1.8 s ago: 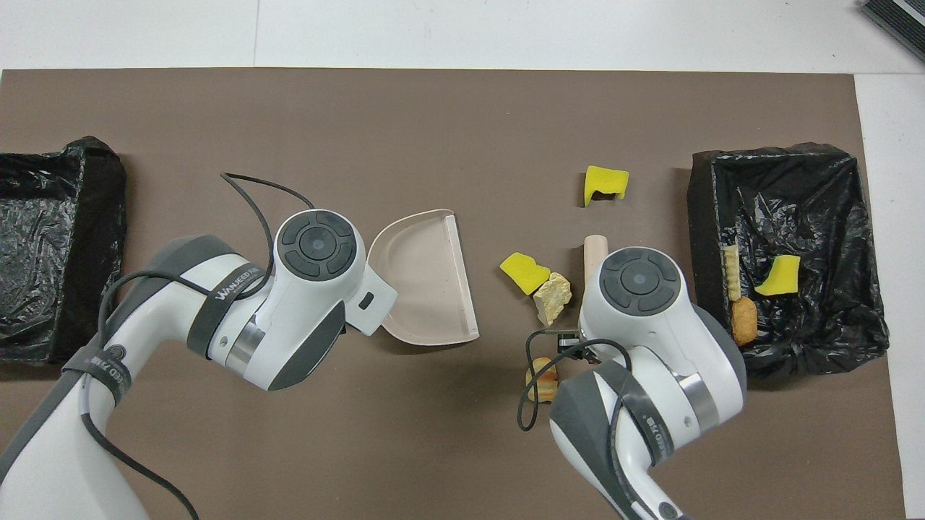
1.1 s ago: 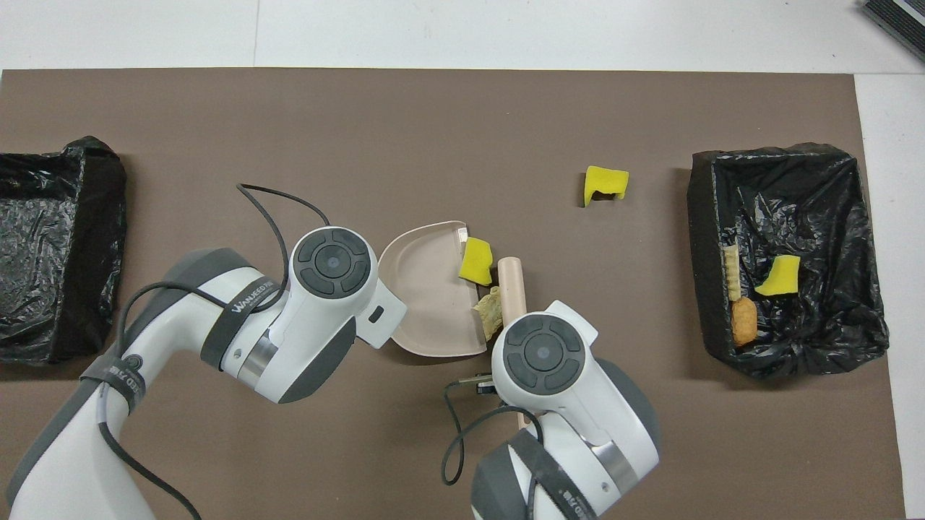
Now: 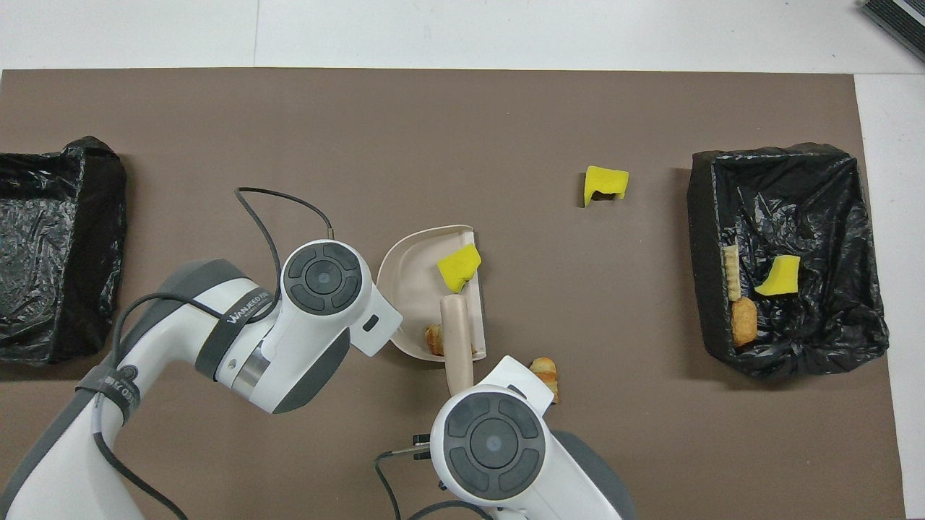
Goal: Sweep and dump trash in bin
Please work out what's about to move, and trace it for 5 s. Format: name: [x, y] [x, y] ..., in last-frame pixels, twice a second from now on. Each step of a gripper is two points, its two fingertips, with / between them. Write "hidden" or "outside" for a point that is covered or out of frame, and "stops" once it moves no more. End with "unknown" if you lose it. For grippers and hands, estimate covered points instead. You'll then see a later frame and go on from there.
beige dustpan: [415, 296] [399, 302] [412, 337] [419, 358] [419, 363] [416, 362] [421, 363] stops
beige hand brush: [464, 386] [525, 369] [622, 257] [663, 193] [647, 218] [615, 294] [584, 340] [569, 355] [567, 376] [535, 399] [488, 412]
yellow sponge piece: [460, 266] [447, 273] [454, 307] [455, 325] [450, 329] [445, 327] [451, 328] [460, 332] [462, 332] [452, 331] [428, 330]
notched yellow sponge piece: [606, 183] [606, 183] [606, 183] [606, 183] [600, 204] [576, 265] [543, 313] [526, 322] [522, 323] [496, 324] [456, 324]
small croissant: [447, 341] [429, 347] [440, 381] [449, 400] [452, 403] [452, 401] [459, 402] [466, 406] [466, 405] [463, 406] [451, 403]
small croissant: [542, 380] hidden [542, 380] [542, 380] [542, 380] [542, 380] [542, 380] [542, 380] [541, 380] [516, 390] [487, 402]
robot's left gripper: [340, 309]/[339, 291] [322, 309]/[322, 290] [333, 345]/[334, 325] [336, 376]/[334, 357] [341, 398]/[337, 379] [338, 400]/[332, 381] [343, 400]/[337, 381] [354, 403]/[349, 384] [355, 399]/[350, 380] [356, 398]/[351, 379] [353, 389]/[350, 371]
robot's right gripper: [478, 439]/[460, 441] [536, 418]/[518, 417] [644, 284]/[628, 285] [686, 214]/[670, 218] [664, 236]/[650, 241] [651, 323]/[637, 329] [588, 381]/[572, 385] [599, 396]/[582, 397] [600, 418]/[583, 418] [551, 441]/[535, 442] [497, 463]/[481, 465]

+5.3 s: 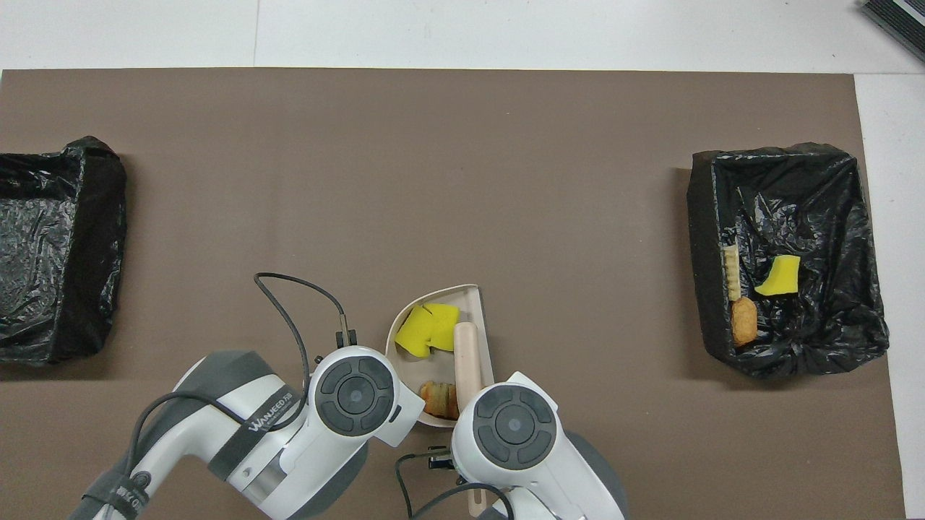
beige dustpan: [425, 360] [421, 354] [419, 346] [402, 327] [371, 303] [295, 252] [178, 204] [63, 215] [2, 244] [0, 248] hidden
beige hand brush: [471, 413] [460, 407] [457, 399] [483, 378] [502, 353] [452, 377] [420, 403] [409, 411] stops
yellow sponge piece: [416, 331] [412, 326] [410, 321] [396, 304] [363, 280] [288, 228] [173, 182] [62, 186] [0, 205] hidden hidden
notched yellow sponge piece: [441, 325] [433, 318] [429, 308] [427, 289] [398, 265] [325, 213] [212, 166] [97, 177] [15, 206] stops
small croissant: [441, 399] [437, 391] [435, 383] [420, 366] [384, 342] [311, 297] [192, 256] [77, 265] [12, 290] hidden [28, 266]
small croissant: hidden [467, 390] [465, 383] hidden [425, 342] [354, 297] [238, 256] [113, 269] [22, 297] [16, 303] [32, 305]
robot's left gripper: [351, 382]/[348, 364] [349, 378]/[346, 359] [347, 370]/[344, 352] [344, 357]/[341, 339] [295, 325]/[293, 306] [202, 271]/[201, 251] [68, 221]/[68, 200] outside outside outside outside
robot's right gripper: [483, 459]/[467, 460] [466, 450]/[450, 451] [470, 448]/[453, 449] [492, 426]/[475, 426] [519, 397]/[502, 398] [464, 420]/[447, 421] [427, 449]/[411, 448] [416, 456]/[401, 456] [422, 456]/[404, 456] [437, 442]/[383, 441] [468, 359]/[409, 348]

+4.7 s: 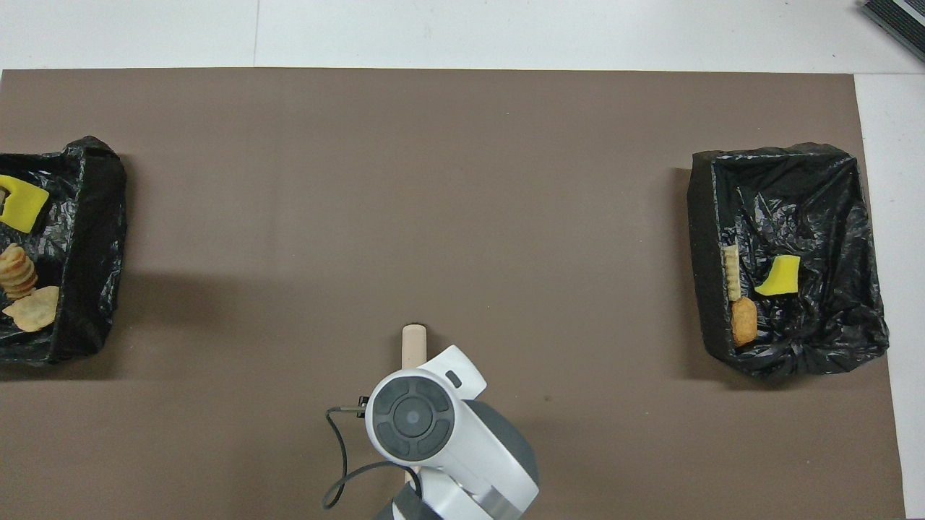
beige dustpan: hidden hidden [0, 237] [134, 220] [262, 214] [362, 207] [423, 211] [434, 231] stops
small croissant: [14, 270] [37, 263] hidden hidden hidden [40, 261] stops
robot's left gripper: outside outside outside [11, 252]/[6, 229] [198, 276]/[184, 261] [333, 279]/[315, 272] [412, 278]/[393, 276] [437, 286]/[411, 284] [386, 232]/[329, 233] [259, 192]/[196, 191] [132, 207]/[58, 204]
robot's right gripper: [443, 414]/[386, 410] [503, 336]/[442, 322] [665, 267]/[594, 253] [770, 242]/[687, 232] [807, 240]/[721, 236] [835, 233]/[750, 231] [862, 225]/[778, 233] [848, 234]/[766, 243] [834, 251]/[752, 261] [828, 253]/[744, 260] [818, 254]/[734, 254]

